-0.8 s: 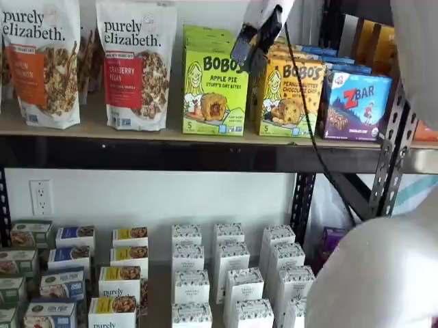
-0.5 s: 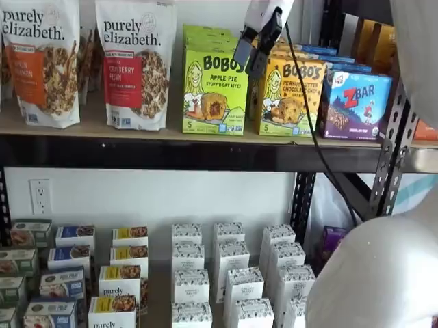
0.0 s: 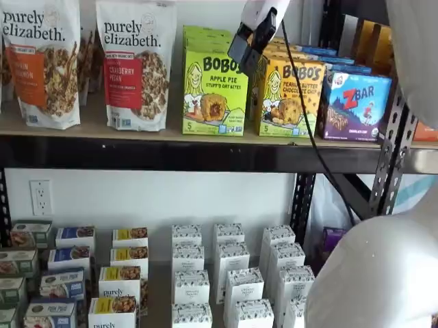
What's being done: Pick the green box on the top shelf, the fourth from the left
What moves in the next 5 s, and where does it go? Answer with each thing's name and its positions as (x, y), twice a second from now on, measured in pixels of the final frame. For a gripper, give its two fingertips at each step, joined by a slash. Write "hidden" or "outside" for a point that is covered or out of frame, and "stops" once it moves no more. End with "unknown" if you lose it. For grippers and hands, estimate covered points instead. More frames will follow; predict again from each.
white robot gripper with black fingers: (246, 72)/(234, 59) (241, 65)/(231, 50) (236, 58)/(228, 41) (232, 58)/(225, 40) (231, 61)/(224, 43) (232, 66)/(225, 46) (231, 72)/(225, 50) (230, 78)/(225, 53) (231, 79)/(226, 54) (231, 81)/(227, 56) (231, 83)/(227, 58)

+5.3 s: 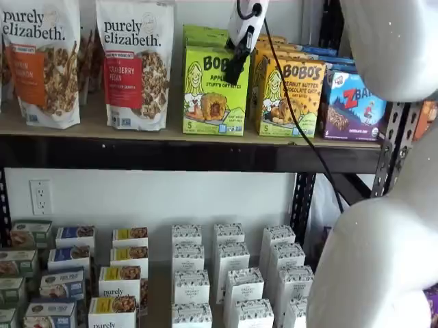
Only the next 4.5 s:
green Bobo's apple pie box: (216, 91) (216, 90) (217, 89) (217, 89) (217, 88) (218, 87) (223, 88) (228, 89) (234, 91) (241, 96)
white robot gripper with black fingers: (231, 83)/(228, 60) (231, 81)/(228, 62) (231, 80)/(229, 64) (231, 79)/(229, 65) (231, 79)/(230, 65) (231, 78)/(231, 64) (237, 78)/(236, 65) (243, 77)/(242, 63) (249, 79)/(248, 65) (256, 84)/(255, 70)

